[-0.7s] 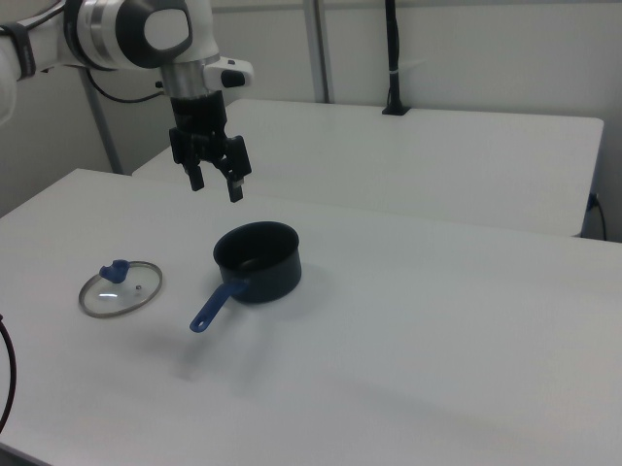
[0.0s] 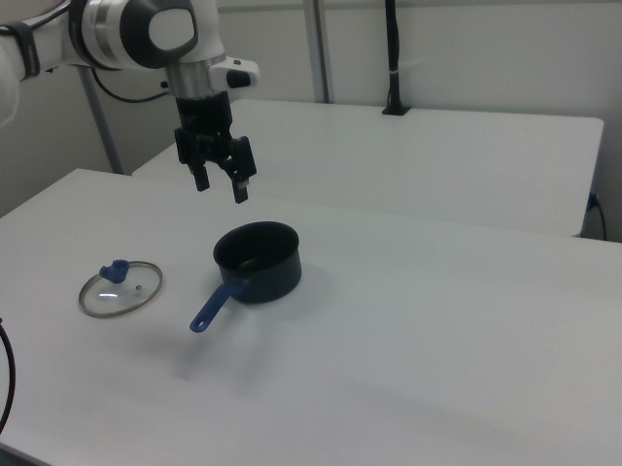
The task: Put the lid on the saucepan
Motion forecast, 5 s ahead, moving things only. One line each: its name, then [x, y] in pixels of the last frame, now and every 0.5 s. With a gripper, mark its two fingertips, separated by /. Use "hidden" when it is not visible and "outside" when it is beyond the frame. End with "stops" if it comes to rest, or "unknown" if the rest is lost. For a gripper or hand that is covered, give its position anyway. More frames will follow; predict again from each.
glass lid with blue knob: [121, 287] [121, 287] [121, 287] [121, 287] [121, 287] [121, 287] [120, 282] [123, 263] [156, 239] [209, 225] [233, 234]
gripper: [242, 201]/[207, 190] [233, 202]/[198, 191] [166, 203]/[134, 192] [121, 241]/[95, 231] [127, 274]/[103, 264] [127, 282]/[105, 272] [124, 283]/[112, 277] [125, 267]/[114, 261] [152, 233]/[142, 226] [220, 228]/[210, 220] [243, 239]/[234, 230]

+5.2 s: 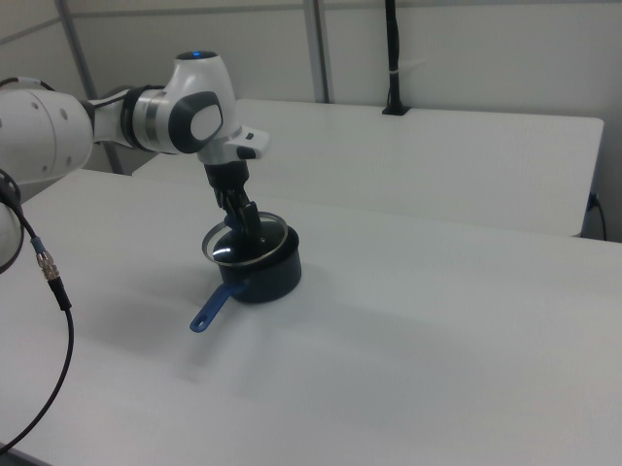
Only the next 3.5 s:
gripper: [249, 241]/[240, 233] [252, 245]/[243, 236] [257, 243]/[249, 234] [260, 246]/[251, 237] [258, 247]/[250, 237] [257, 252]/[245, 239] [245, 245]/[224, 228] [225, 217]/[193, 204]

